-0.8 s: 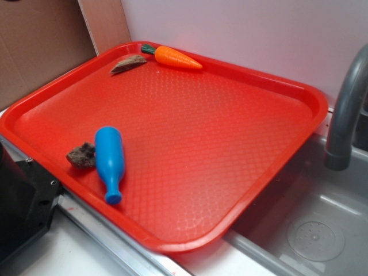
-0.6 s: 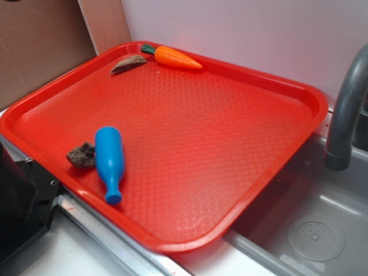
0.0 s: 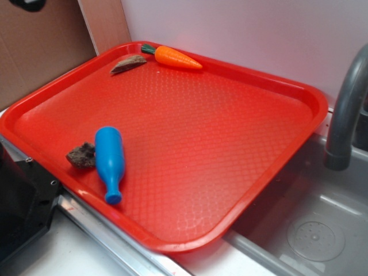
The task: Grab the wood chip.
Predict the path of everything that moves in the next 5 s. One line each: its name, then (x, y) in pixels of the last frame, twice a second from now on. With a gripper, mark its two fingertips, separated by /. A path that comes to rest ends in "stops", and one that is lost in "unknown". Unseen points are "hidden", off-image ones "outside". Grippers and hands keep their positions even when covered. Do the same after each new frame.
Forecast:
brown wood chip: (129, 64) (129, 64) (129, 64) (129, 64) (129, 64) (129, 64) (125, 68) (113, 80) (108, 93) (112, 97) (112, 97)
robot's right gripper: outside/(41, 5) (64, 17)/(88, 30) (91, 28)/(113, 43) (109, 41)/(130, 53) (109, 41)/(130, 53) (122, 58)/(142, 72) (134, 64)/(147, 73) (125, 77)/(133, 84) (119, 57)/(127, 62) (118, 34)/(128, 40) (87, 61)/(121, 65)

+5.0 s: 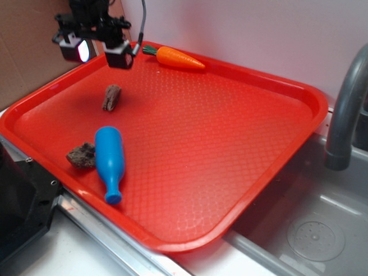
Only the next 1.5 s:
brown wood chip: (112, 97) (111, 98) (106, 101) (104, 101)
robot's right gripper: (87, 61)/(121, 65) (98, 97)/(133, 98) (94, 105)/(118, 106) (94, 103)/(113, 105)

